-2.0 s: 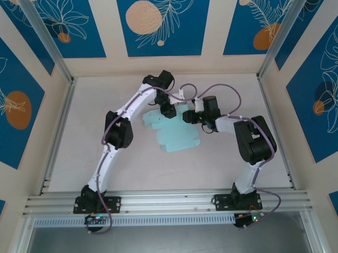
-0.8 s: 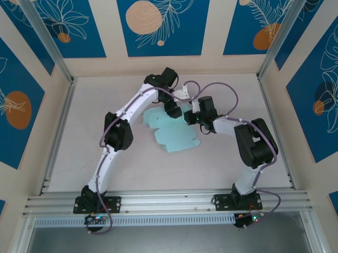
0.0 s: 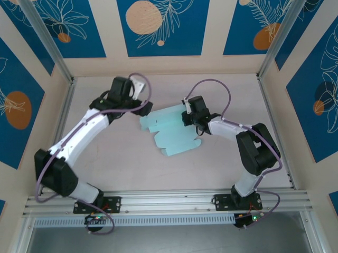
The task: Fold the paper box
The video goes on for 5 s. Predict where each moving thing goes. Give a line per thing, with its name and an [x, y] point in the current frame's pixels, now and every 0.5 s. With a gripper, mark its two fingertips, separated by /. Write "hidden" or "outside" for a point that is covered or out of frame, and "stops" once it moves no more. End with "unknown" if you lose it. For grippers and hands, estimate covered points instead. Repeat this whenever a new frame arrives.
light teal paper box: [172, 129] [167, 131] [165, 131] [166, 132] [166, 131] [165, 131] [164, 130] [164, 130] [164, 131] stops
robot's left gripper: [132, 96]/[149, 105] [123, 110]/[141, 110] [123, 114]/[141, 114] [122, 118]/[140, 118] [126, 119]/[143, 120] [130, 118]/[147, 118] [121, 121]/[137, 119] [134, 141]/[142, 137] [139, 139]/[147, 136] [143, 130]/[150, 128] [148, 128]/[154, 127]
robot's right gripper: [185, 114]/[186, 114] [178, 117]/[180, 117] [178, 116]/[179, 115] [178, 116]/[179, 116] [177, 116]/[179, 116] [179, 116]/[180, 116] [178, 117]/[179, 117] [177, 116]/[179, 116] [177, 117]/[178, 116] stops

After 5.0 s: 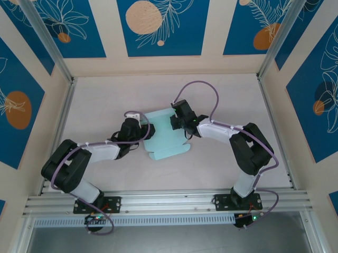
light teal paper box: [164, 133] [163, 133] [163, 133] [162, 132] [162, 132] [163, 133] [162, 133] [161, 132] [159, 132] [153, 132] [149, 132]
robot's left gripper: [148, 128]/[154, 127] [148, 127]/[156, 126] [139, 132]/[149, 131] [109, 128]/[119, 124] [117, 130]/[127, 127] [126, 126]/[136, 124] [133, 123]/[140, 123] [143, 122]/[147, 123] [143, 121]/[149, 123] [139, 116]/[143, 118] [135, 115]/[137, 115]
robot's right gripper: [175, 118]/[176, 118] [176, 118]/[177, 118] [175, 118]/[176, 118] [175, 118]/[176, 118] [175, 118]/[176, 118] [174, 118]/[176, 118] [174, 118]/[176, 118] [173, 117]/[174, 117] [173, 120]/[174, 120] [169, 122]/[170, 122] [167, 123]/[168, 123]

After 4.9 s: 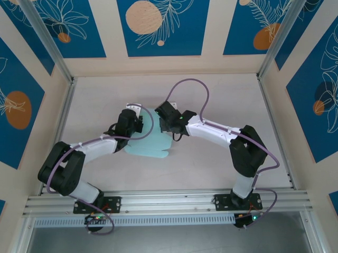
light teal paper box: [149, 132] [146, 133] [145, 133] [148, 137] [150, 136] [152, 135] [154, 134] [154, 133] [154, 131] [156, 130] [157, 135]
robot's left gripper: [136, 115]/[138, 116] [130, 116]/[133, 116] [129, 117]/[131, 117] [131, 125]/[133, 125] [130, 127]/[132, 127] [130, 128]/[132, 127] [132, 127]/[134, 127] [133, 128]/[134, 128] [132, 128]/[134, 127] [128, 126]/[138, 124] [121, 118]/[139, 113]

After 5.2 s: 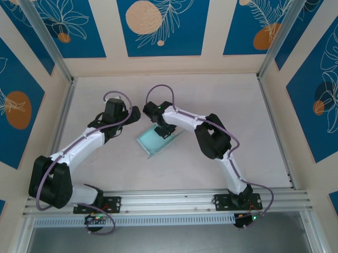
light teal paper box: [157, 139] [154, 143] [153, 144] [153, 144] [153, 144] [155, 144] [162, 143] [165, 141] [167, 139] stops
robot's left gripper: [118, 117]/[135, 111] [116, 119]/[133, 113] [116, 123]/[132, 117] [118, 136]/[130, 133] [124, 144]/[133, 142] [131, 145]/[139, 144] [141, 152]/[147, 151] [157, 159]/[164, 159] [136, 135]/[145, 134] [139, 136]/[146, 135] [143, 139]/[148, 138]
robot's right gripper: [169, 134]/[170, 132] [163, 138]/[169, 130] [147, 122]/[158, 112] [154, 109]/[175, 99] [160, 131]/[182, 131] [159, 131]/[173, 130] [159, 125]/[168, 123] [160, 104]/[173, 100] [198, 131]/[213, 133] [173, 161]/[186, 164] [169, 153]/[179, 157]

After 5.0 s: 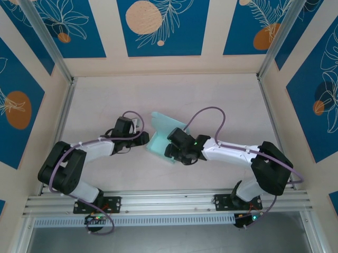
light teal paper box: [167, 138] [165, 134] [163, 132] [163, 132] [160, 131] [158, 130] [157, 128] [156, 128] [157, 130] stops
robot's left gripper: [143, 138]/[148, 138] [142, 146]/[147, 145] [138, 140]/[146, 139] [142, 137]/[153, 138] [140, 141]/[149, 142] [143, 139]/[144, 140] [141, 137]/[143, 137] [140, 137]/[141, 137] [137, 138]/[145, 141] [137, 136]/[148, 138] [116, 119]/[131, 118]
robot's right gripper: [169, 153]/[179, 157] [173, 144]/[182, 147] [173, 142]/[183, 143] [175, 140]/[185, 140] [175, 139]/[185, 139] [173, 140]/[183, 140] [175, 138]/[185, 138] [177, 136]/[187, 136] [178, 134]/[188, 135] [179, 134]/[189, 135] [178, 124]/[189, 124]

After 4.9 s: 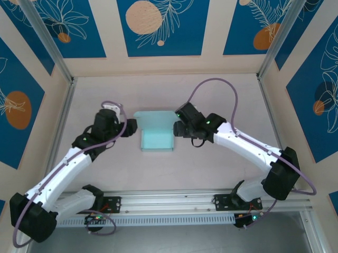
light teal paper box: [157, 131] [157, 131] [158, 132] [158, 132] [158, 133] [163, 134] [164, 134] stops
robot's left gripper: [121, 122]/[134, 122] [126, 111]/[137, 115] [129, 119]/[140, 124] [131, 119]/[140, 122] [138, 125]/[145, 127] [143, 127]/[150, 129] [147, 127]/[151, 128] [141, 120]/[152, 125] [144, 118]/[153, 124] [149, 122]/[151, 124] [151, 123]/[151, 123]
robot's right gripper: [178, 129]/[189, 129] [177, 114]/[189, 112] [169, 117]/[183, 113] [168, 121]/[179, 117] [170, 123]/[179, 120] [174, 126]/[183, 124] [176, 127]/[186, 125] stops

